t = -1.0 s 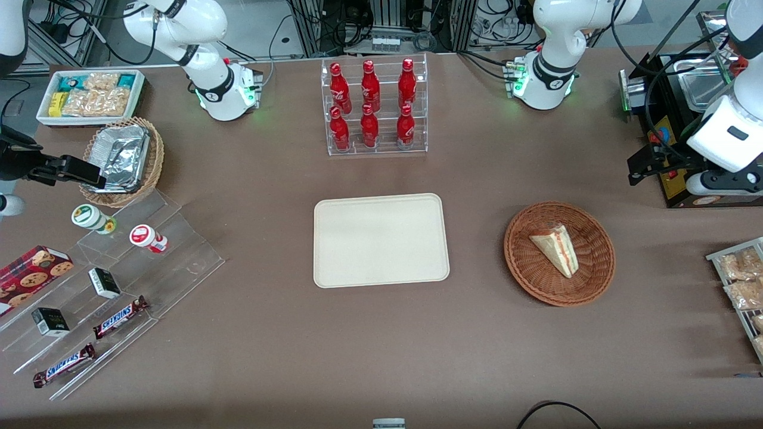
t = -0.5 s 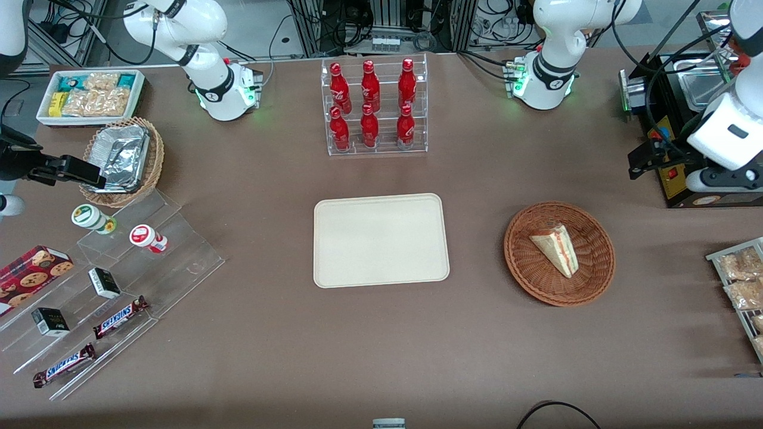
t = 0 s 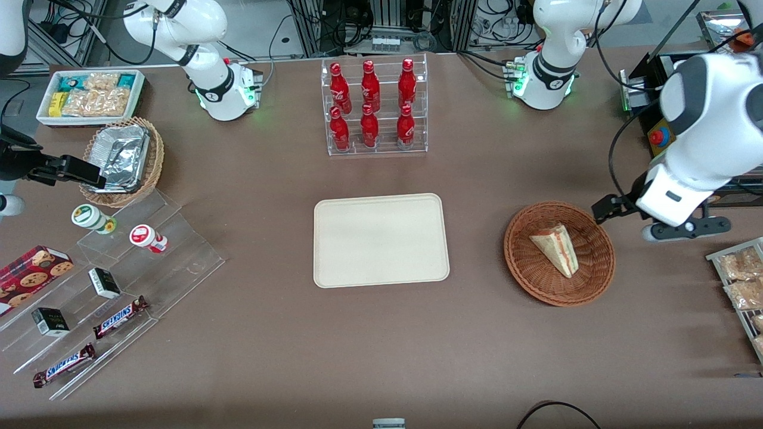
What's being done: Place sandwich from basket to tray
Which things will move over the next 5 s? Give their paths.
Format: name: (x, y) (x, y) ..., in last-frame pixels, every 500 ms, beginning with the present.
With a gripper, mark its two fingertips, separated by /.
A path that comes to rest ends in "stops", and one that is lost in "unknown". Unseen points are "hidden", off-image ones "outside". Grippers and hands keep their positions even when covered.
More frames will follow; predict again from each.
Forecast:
triangular sandwich: (556, 249) (556, 249) (556, 249) (556, 249) (557, 249) (562, 247) (536, 247) (483, 247) (438, 246) (406, 244) (380, 242)
gripper: (598, 220)/(640, 215) (570, 239)/(601, 226) (551, 244)/(580, 230) (548, 245)/(576, 232) (542, 247)/(568, 234) (550, 244)/(560, 239) (564, 231)/(570, 229) (491, 230)/(498, 229) (421, 227)/(428, 227) (387, 228)/(394, 229) (380, 230)/(386, 230)

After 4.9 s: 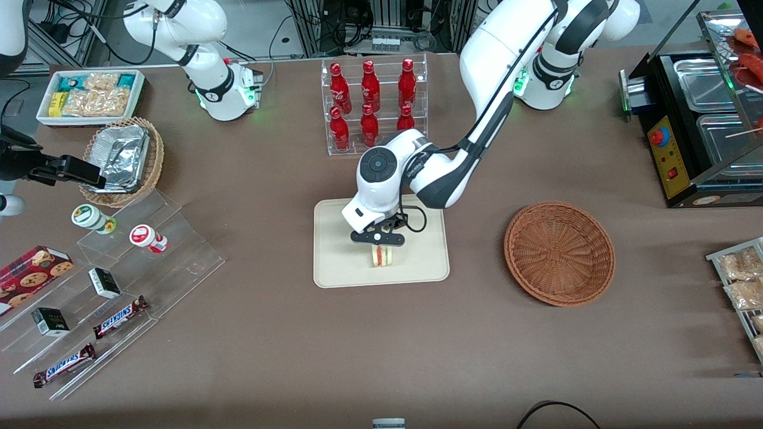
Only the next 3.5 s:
gripper: (379, 229)/(386, 230) (380, 229)/(386, 230) (368, 232)/(394, 233) (403, 226)/(442, 220) (486, 212)/(530, 209) (565, 195)/(612, 197) (587, 188)/(635, 189) (600, 192)/(648, 192)

